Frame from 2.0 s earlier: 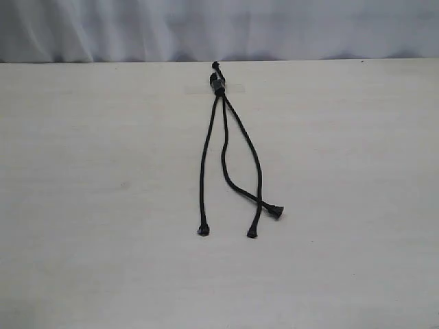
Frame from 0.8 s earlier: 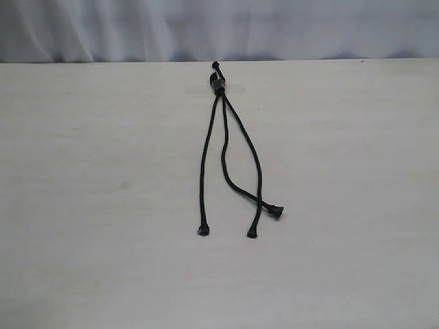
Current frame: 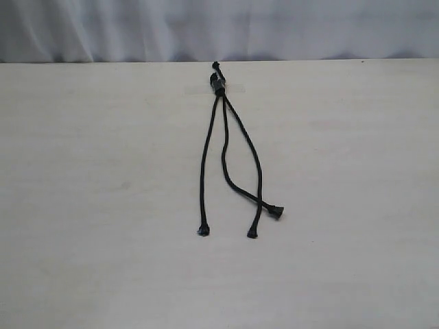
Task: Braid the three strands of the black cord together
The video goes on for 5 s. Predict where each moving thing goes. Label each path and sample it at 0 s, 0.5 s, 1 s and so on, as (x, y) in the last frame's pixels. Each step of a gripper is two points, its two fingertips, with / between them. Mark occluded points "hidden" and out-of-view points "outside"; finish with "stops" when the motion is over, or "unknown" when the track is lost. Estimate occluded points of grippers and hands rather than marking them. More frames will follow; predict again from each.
black three-strand cord: (230, 158) (230, 158) (230, 158) (230, 158) (227, 156) (221, 156) (220, 157) (227, 156) (235, 157) (241, 158) (241, 158)
robot's left gripper: outside (11, 192)/(11, 192) (86, 211)/(86, 211) (89, 209)/(89, 209) (90, 203)/(90, 203) (90, 203)/(90, 203) (90, 202)/(90, 202) (87, 210)/(87, 210) (101, 209)/(102, 209) (190, 191)/(191, 192) (248, 194)/(273, 208)
robot's right gripper: outside (424, 154)/(427, 154) (307, 146)/(309, 146) (221, 170)/(238, 163) (246, 199)/(249, 198) (152, 181)/(175, 183) (188, 194)/(210, 185) (232, 167)/(234, 165) (266, 190)/(273, 188) (307, 143)/(327, 148) (334, 138)/(354, 148)

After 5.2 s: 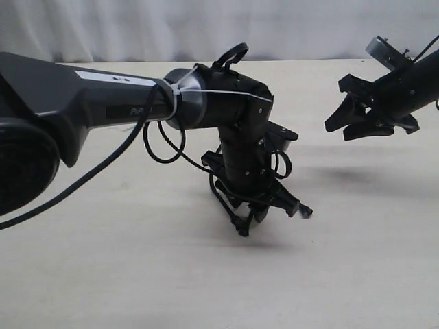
black three-strand cord: (241, 158) (239, 152) (236, 146) (225, 151) (223, 156) (224, 158) (224, 158) (228, 151) (237, 149) (232, 154) (226, 157)
robot's left gripper: (241, 207)/(264, 222) (271, 219)/(272, 219) (238, 171)/(239, 172) (187, 170)/(187, 170) (176, 185)/(187, 193) (113, 140)/(140, 150) (125, 182)/(151, 189) (128, 174)/(153, 181) (127, 176)/(153, 182) (128, 176)/(155, 181) (156, 194)/(163, 194)
robot's right gripper: (325, 127)/(343, 137) (324, 125)/(341, 134) (324, 125)/(341, 134) (297, 132)/(314, 137) (278, 140)/(296, 143) (227, 175)/(249, 170) (203, 214)/(215, 206) (234, 164)/(236, 162) (272, 161)/(274, 159) (268, 193)/(270, 192) (238, 212)/(241, 211)

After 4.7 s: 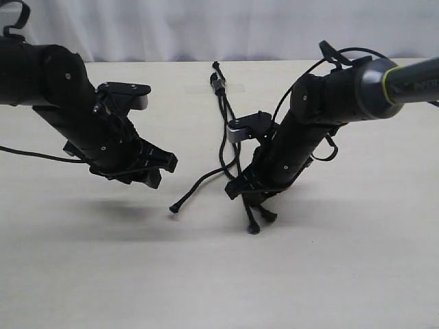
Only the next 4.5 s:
robot's left gripper: (133, 180)/(159, 185) (170, 203)/(171, 203) (189, 223)/(189, 223) (72, 164)/(72, 164) outside outside outside outside outside outside
robot's right gripper: (249, 206)/(252, 205) (238, 212)/(241, 211) (231, 211)/(250, 207) (308, 174)/(314, 173) (407, 205)/(410, 205) outside outside outside stops

